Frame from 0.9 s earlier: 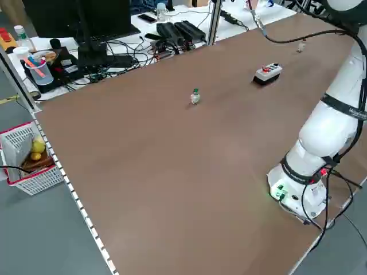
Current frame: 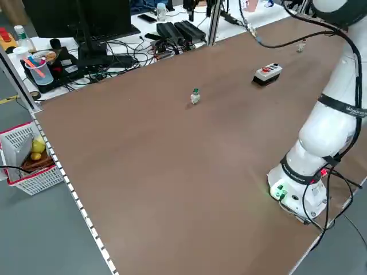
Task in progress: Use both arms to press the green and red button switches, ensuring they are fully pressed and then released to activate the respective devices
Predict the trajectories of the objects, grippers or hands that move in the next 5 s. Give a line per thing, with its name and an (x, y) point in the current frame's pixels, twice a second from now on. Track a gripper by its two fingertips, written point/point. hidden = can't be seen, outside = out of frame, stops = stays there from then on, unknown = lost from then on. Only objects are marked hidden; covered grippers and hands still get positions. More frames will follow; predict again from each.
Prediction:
black two-finger gripper: (191, 20)/(208, 18) (197, 41)/(205, 40) (198, 59)/(202, 58) (197, 75)/(200, 76) (196, 84)/(198, 85) (196, 88)/(198, 88) (195, 91)/(198, 91) stops

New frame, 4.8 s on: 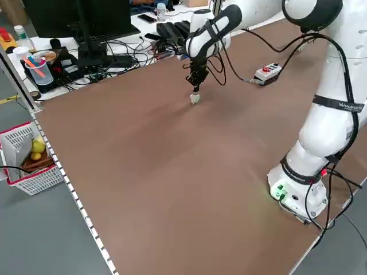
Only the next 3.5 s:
black two-finger gripper: (195, 92)/(197, 92) (195, 91)/(197, 91) (195, 89)/(197, 89) (194, 75)/(199, 75) (192, 48)/(204, 46) (191, 27)/(208, 23) outside outside

